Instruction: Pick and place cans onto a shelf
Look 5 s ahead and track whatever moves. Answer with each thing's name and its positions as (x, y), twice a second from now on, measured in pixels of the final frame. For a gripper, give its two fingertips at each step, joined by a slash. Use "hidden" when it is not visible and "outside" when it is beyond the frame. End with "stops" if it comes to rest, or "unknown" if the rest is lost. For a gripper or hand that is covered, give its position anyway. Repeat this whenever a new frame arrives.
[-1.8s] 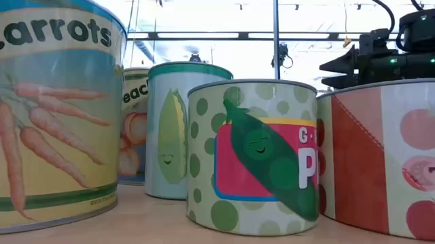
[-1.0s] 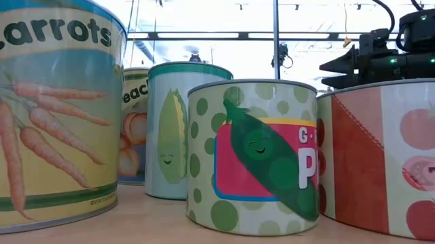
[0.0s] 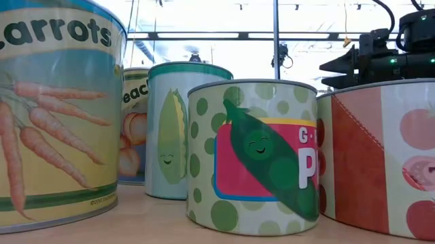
robot's left gripper: (118, 66)/(122, 52) (118, 66)/(122, 52) (118, 66)/(122, 51) (118, 68)/(121, 42) (116, 69)/(122, 46) (115, 58)/(121, 42) (113, 50)/(119, 31) (120, 38)/(115, 17) (127, 49)/(123, 30) stops
robot's right gripper: (319, 68)/(322, 81) (319, 68)/(322, 81) (319, 68)/(322, 81) (325, 42)/(326, 60) (325, 41)/(325, 59) (321, 34)/(319, 51) (302, 35)/(299, 51) (278, 36)/(275, 51) (249, 34)/(247, 49) (224, 5)/(221, 26) (189, 2)/(189, 25)

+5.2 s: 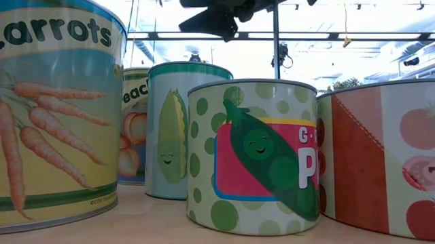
robot's left gripper: (128, 49)/(124, 27) (127, 50)/(125, 28) (128, 54)/(127, 32) (130, 46)/(111, 19) (136, 37)/(108, 7) (139, 23)/outside (129, 40)/(86, 8) (73, 75)/(28, 53) (51, 114)/outside (95, 132)/(75, 137) (135, 137)/(124, 150)
robot's right gripper: (179, 6)/(179, 29) outside/(163, 29) outside/(152, 19) (146, 14)/(150, 44) (150, 22)/(151, 52) outside/(146, 11) (181, 26)/(180, 51) (181, 26)/(182, 47) (181, 31)/(182, 49) (182, 31)/(182, 49) (204, 44)/(199, 57)

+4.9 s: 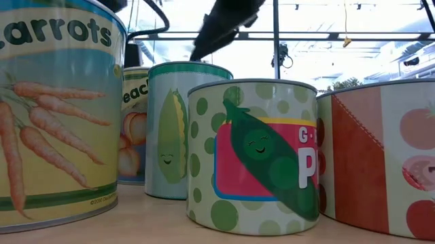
robot's left gripper: (127, 139)/(114, 152) (160, 135)/(154, 142) (162, 136)/(153, 142) (170, 134)/(167, 138) (193, 138)/(193, 140) (202, 137)/(201, 142) (191, 125)/(187, 127) (164, 101)/(156, 106) (140, 88)/(131, 90) (147, 40)/(140, 24) (150, 26)/outside
robot's right gripper: (198, 46)/(194, 59) (216, 39)/(212, 51) (216, 46)/(213, 56) (235, 60)/(228, 67) (239, 66)/(233, 73) (235, 63)/(230, 72) (231, 60)/(226, 70) (220, 55)/(217, 67) (192, 61)/(192, 71) (171, 63)/(174, 73) (176, 100)/(177, 103)

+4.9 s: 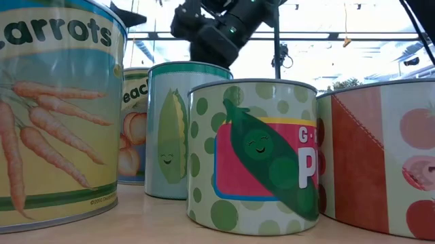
robot's left gripper: (148, 22)/outside (151, 28)/(147, 1) (151, 28)/(147, 1) (151, 29)/(147, 3) (150, 31)/(147, 5) stops
robot's right gripper: (173, 97)/(175, 101) (184, 107)/(184, 109) (190, 127)/(190, 127) (187, 112)/(189, 112) (212, 81)/(218, 84) (255, 93)/(268, 96) (264, 113)/(281, 115) (261, 108)/(277, 111) (263, 104)/(277, 107) (264, 106)/(278, 109) (271, 103)/(267, 107)

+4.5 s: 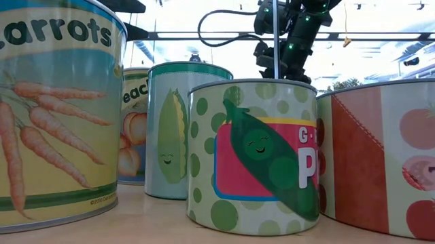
robot's right gripper: (264, 106)/(278, 109) (271, 103)/(267, 107) (272, 107)/(272, 109) (262, 105)/(278, 109) (268, 107)/(279, 110) (274, 104)/(268, 107) (274, 104)/(269, 108) (266, 105)/(276, 108) (277, 106)/(277, 109) (280, 109)/(276, 110) (278, 110)/(283, 112)

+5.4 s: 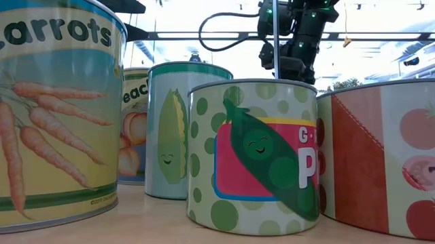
robot's right gripper: (280, 111)/(290, 112) (279, 111)/(289, 112) (269, 108)/(281, 109) (277, 111)/(291, 109) (284, 113)/(299, 109) (284, 111)/(298, 108) (284, 106)/(297, 104) (284, 106)/(296, 105) (268, 97)/(279, 98) (247, 73)/(254, 81) (226, 49)/(228, 65)

